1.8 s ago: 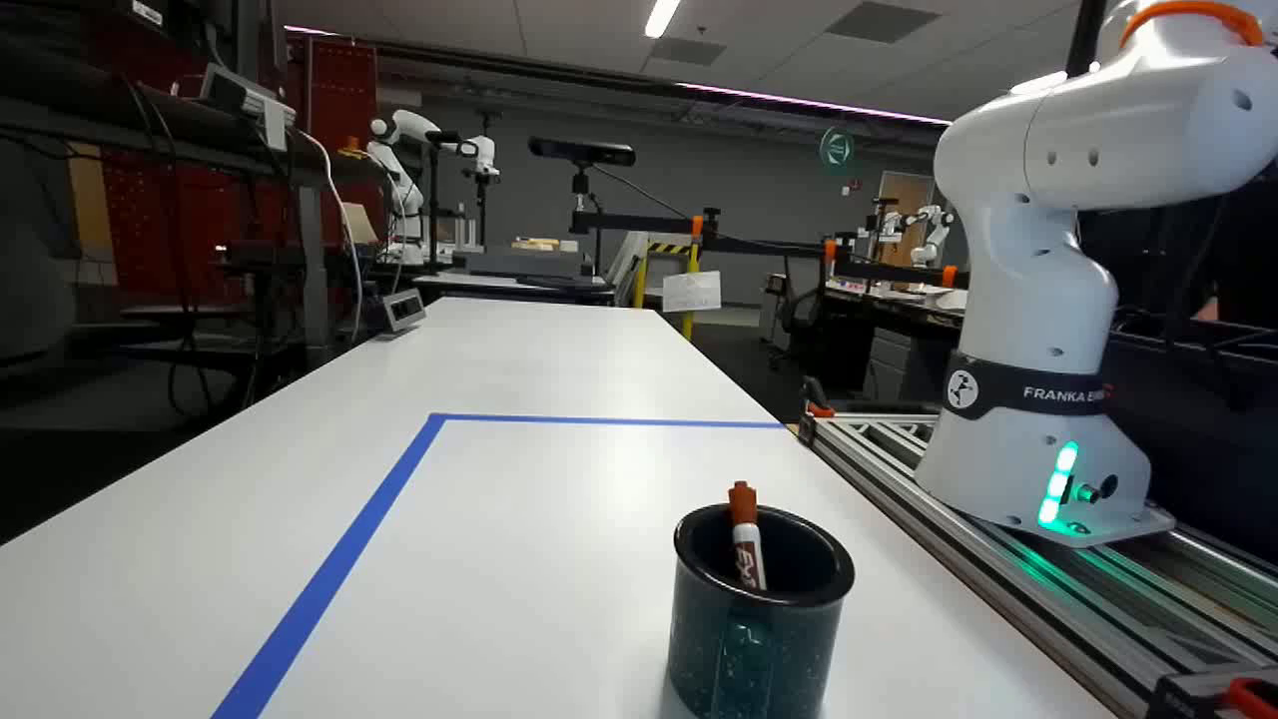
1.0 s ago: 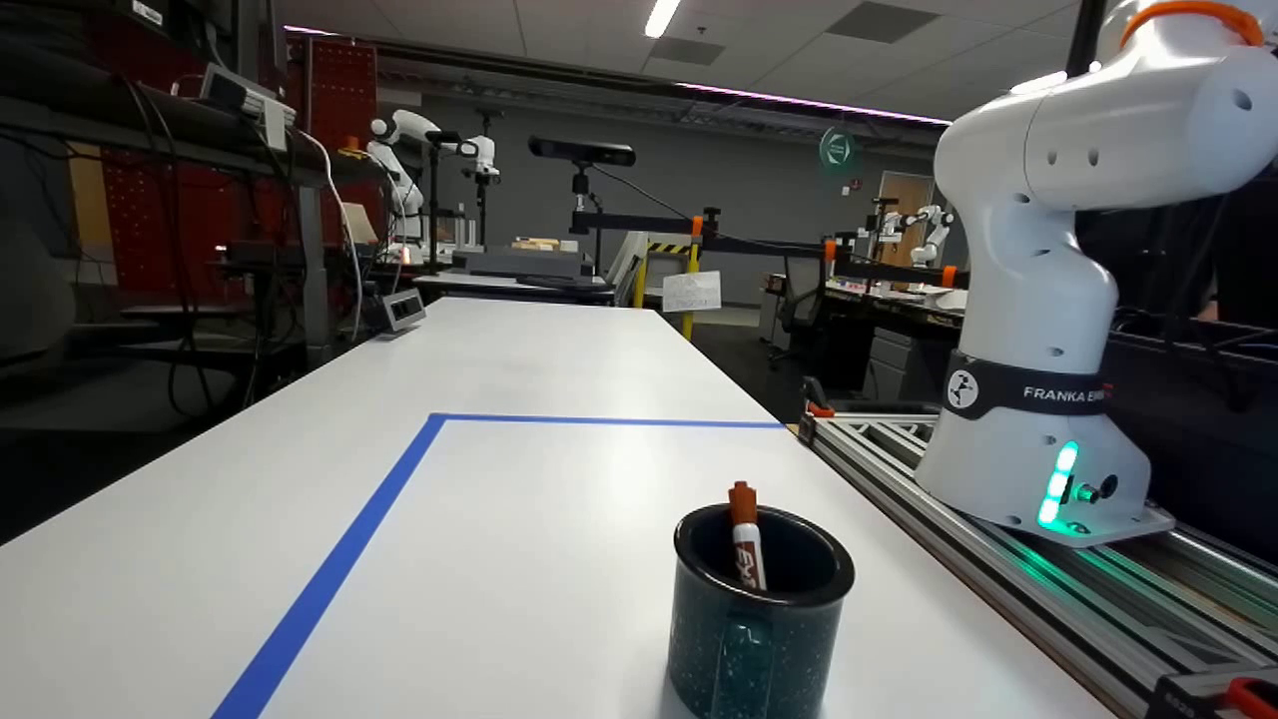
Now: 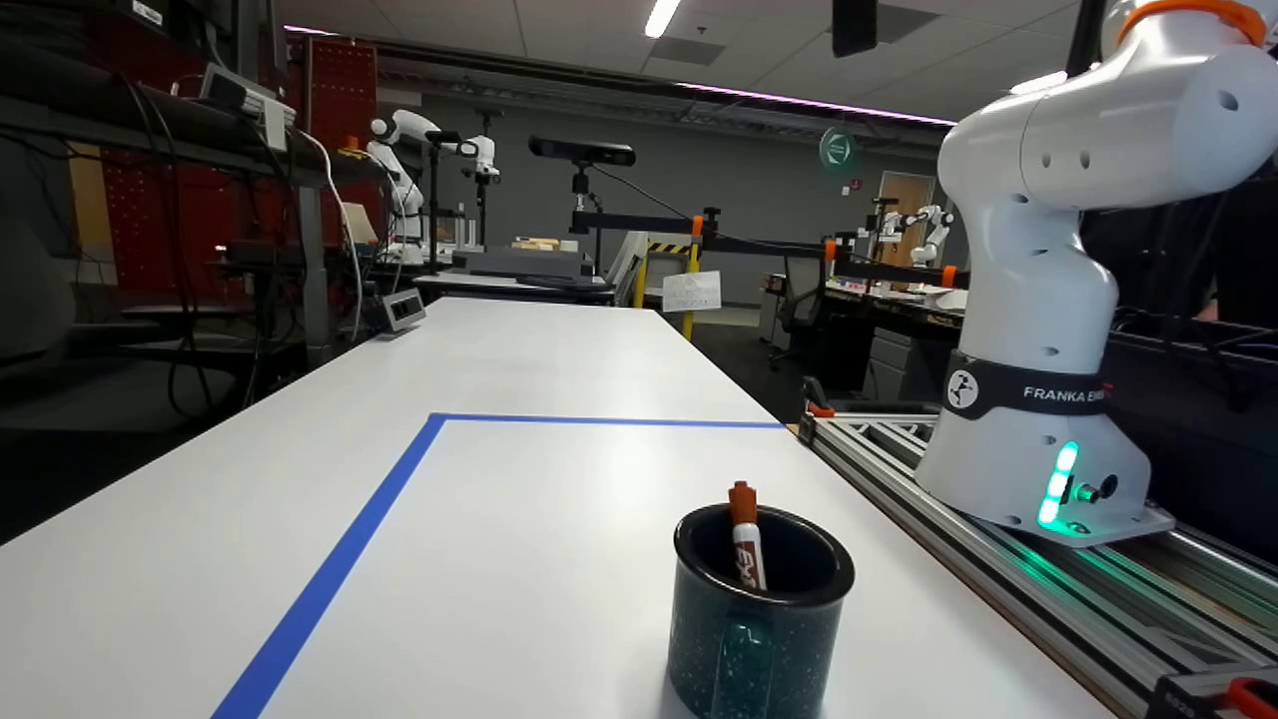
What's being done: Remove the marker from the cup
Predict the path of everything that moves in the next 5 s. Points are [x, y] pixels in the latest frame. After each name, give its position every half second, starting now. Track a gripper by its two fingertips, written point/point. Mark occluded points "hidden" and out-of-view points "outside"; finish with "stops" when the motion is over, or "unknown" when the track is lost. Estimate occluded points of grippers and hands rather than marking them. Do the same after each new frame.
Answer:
gripper: [848, 55]/outside [797, 110]/[709, 24] [767, 145]/[663, 67] [774, 200]/[659, 147] [781, 240]/[659, 211] [743, 294]/[617, 275] [757, 318]/[633, 310] [770, 342]/[649, 346] [787, 384]/[672, 405] [806, 422]/[698, 457] [816, 442]/[712, 485]

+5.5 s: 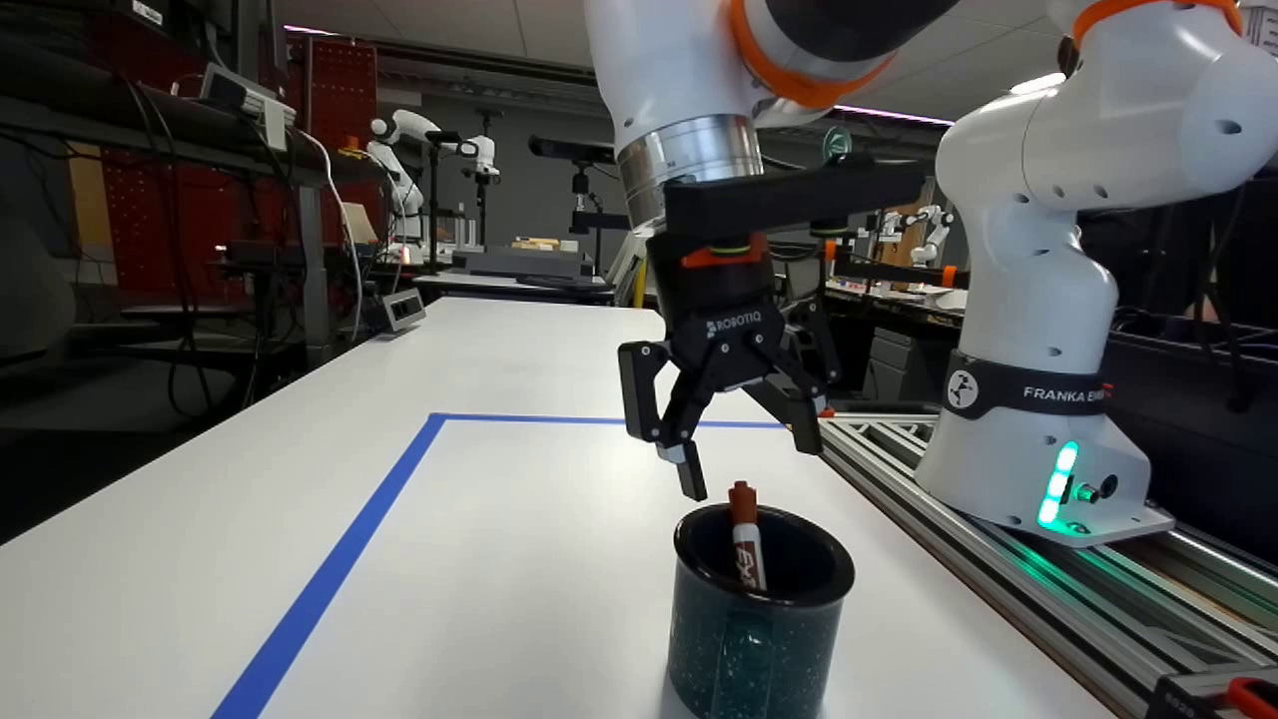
brown Expo marker: [751, 571] [751, 571] [753, 571] [757, 574] [760, 575] [762, 574] [762, 569] [761, 560] [753, 531] [719, 411] [664, 308]
gripper: [805, 454]/[702, 497] [796, 466]/[698, 509] [791, 480]/[710, 518] [776, 491]/[716, 519] [783, 491]/[716, 523] [783, 500]/[728, 527] [770, 510]/[744, 523] [768, 510]/[747, 521] [760, 473]/[738, 482] [743, 346]/[719, 347] [678, 221]/[652, 212]

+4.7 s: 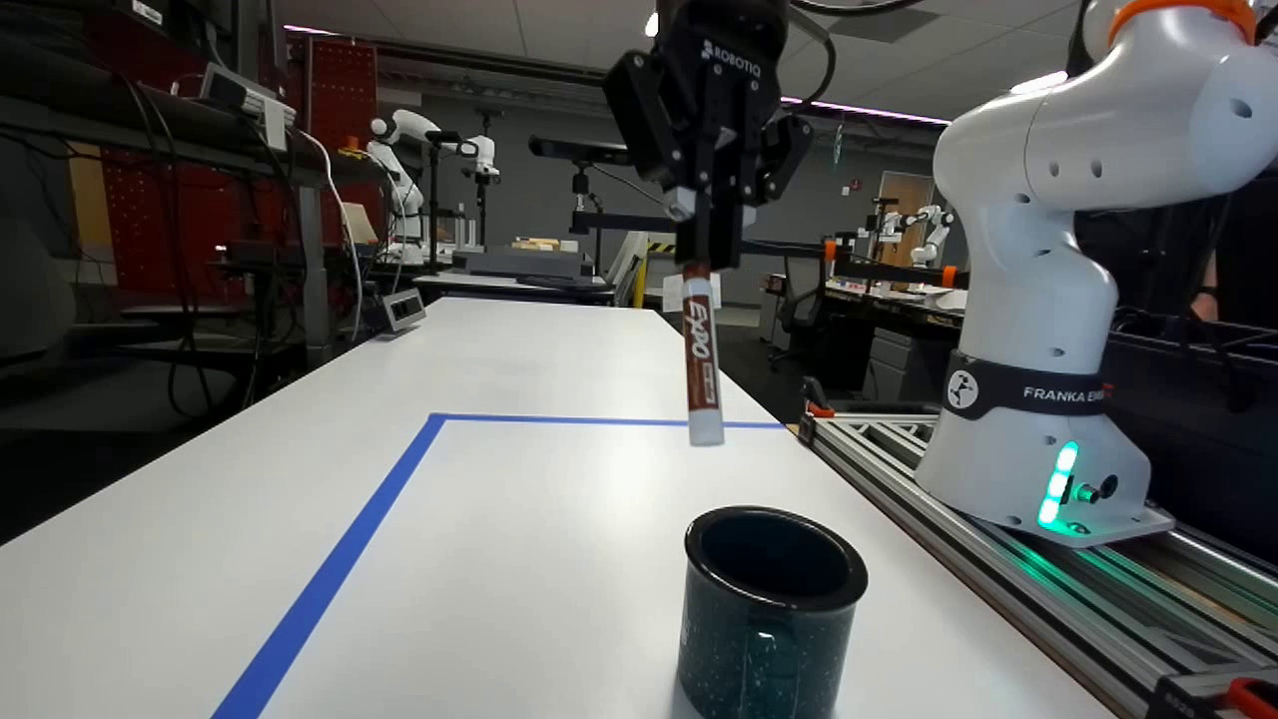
brown Expo marker: [699, 336] [633, 283] [607, 348] [608, 404] [617, 455] [626, 502] [639, 517] [633, 536] [624, 540] [615, 544] [607, 546]
gripper: [719, 273]/[694, 268] [659, 227]/[634, 220] [627, 303]/[605, 298] [618, 377]/[597, 374] [626, 426]/[606, 425] [638, 457]/[619, 459] [644, 473]/[625, 475] [646, 469]/[604, 472] [648, 431]/[556, 432] [666, 371]/[583, 376] [706, 288]/[653, 298]

